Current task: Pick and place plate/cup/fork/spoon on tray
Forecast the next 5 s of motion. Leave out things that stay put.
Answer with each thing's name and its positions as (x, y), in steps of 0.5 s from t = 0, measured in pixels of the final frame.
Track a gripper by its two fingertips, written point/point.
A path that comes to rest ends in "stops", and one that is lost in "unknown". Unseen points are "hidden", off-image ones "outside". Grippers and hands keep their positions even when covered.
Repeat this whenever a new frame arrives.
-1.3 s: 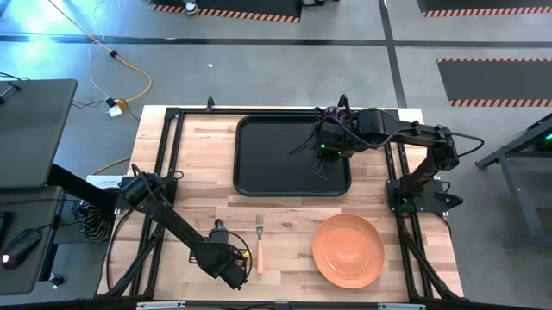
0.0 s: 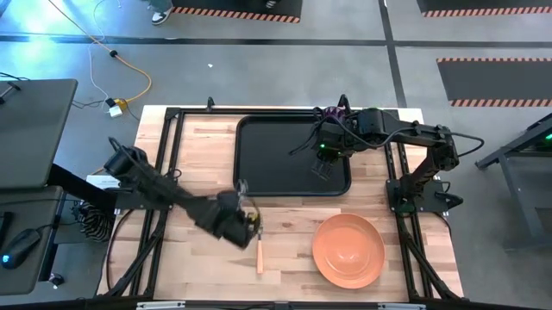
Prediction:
spoon with orange handle: (241, 209) (244, 188) (248, 167) (251, 151) (250, 155) (250, 159) stops
robot's left gripper: (238, 217)/(241, 217) (243, 179)/(246, 179) (248, 159)/(251, 159) (250, 158)/(252, 158) (250, 164)/(253, 164) (247, 168)/(249, 168) (247, 169)/(250, 169) (246, 170)/(251, 170) (248, 168)/(253, 169) (252, 176)/(257, 176) (250, 202)/(256, 201)
robot's right gripper: (320, 155)/(324, 148) (321, 145)/(325, 139) (327, 134)/(332, 129) (332, 122)/(337, 117) (337, 118)/(342, 113) stops

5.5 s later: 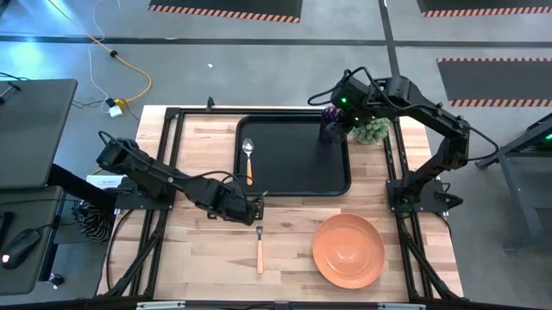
robot's left gripper: (244, 214)/(250, 214) (258, 231)/(266, 231) (258, 242)/(266, 241) (252, 248)/(261, 247) (252, 248)/(261, 247) (254, 246)/(262, 245) (254, 246)/(263, 246) (253, 245)/(262, 245) (254, 241)/(260, 241) (253, 236)/(257, 236) (251, 233)/(253, 234)

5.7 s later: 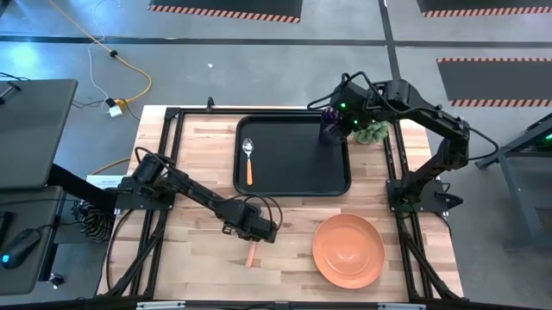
fork with pink handle: (255, 239) (257, 236) (259, 233) (260, 207) (260, 177) (257, 163) stops
robot's left gripper: (252, 233)/(253, 233) (256, 232)/(257, 232) (259, 231)/(260, 231) (260, 204)/(261, 204) (261, 173)/(262, 173) (258, 160)/(260, 159) stops
robot's right gripper: (334, 127)/(340, 123) (334, 127)/(340, 123) (335, 128)/(340, 123) (335, 128)/(340, 123) (338, 121)/(343, 116) (342, 113)/(348, 108) stops

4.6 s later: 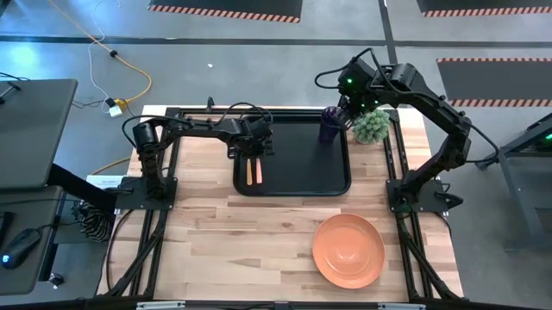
robot's left gripper: (257, 157)/(259, 157) (257, 157)/(259, 157) (258, 158)/(260, 158) (257, 158)/(261, 158) (256, 157)/(260, 157) (271, 163)/(274, 163) (268, 174)/(271, 174) (263, 176)/(266, 176) (264, 177)/(267, 177) (267, 175)/(270, 176) (252, 175)/(255, 176)

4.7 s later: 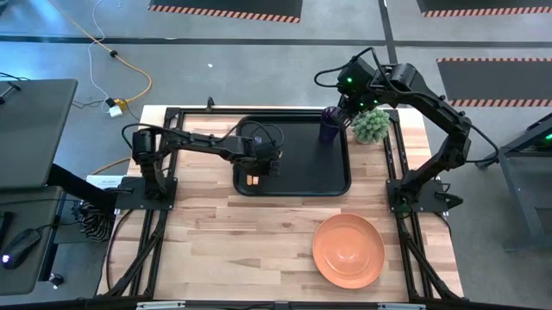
robot's left gripper: (264, 174)/(267, 174) (253, 174)/(255, 175) stops

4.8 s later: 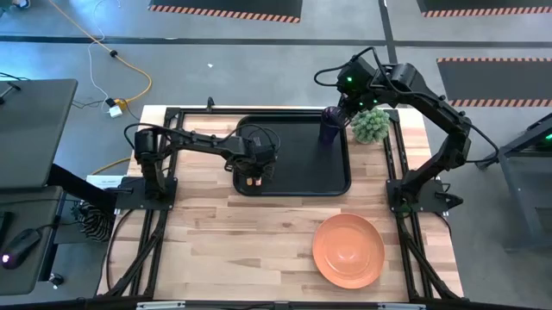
orange plate: (348, 251) (348, 251) (348, 251) (348, 251) (348, 251) (348, 251) (348, 251) (348, 251) (347, 252) (339, 250) (320, 240)
robot's left gripper: (252, 176)/(255, 177) (252, 175)/(255, 176) (254, 165)/(257, 166) (248, 147)/(251, 149) (235, 136)/(236, 139) (233, 136)/(235, 139) (238, 132)/(239, 135) stops
robot's right gripper: (340, 108)/(346, 103) (340, 108)/(346, 103) (339, 110)/(345, 105) (339, 135)/(344, 130) (348, 184)/(355, 180) (353, 212)/(358, 208) (356, 219)/(361, 213) (355, 222)/(359, 215) (356, 224)/(360, 217) (357, 224)/(358, 223) (349, 229)/(349, 229)

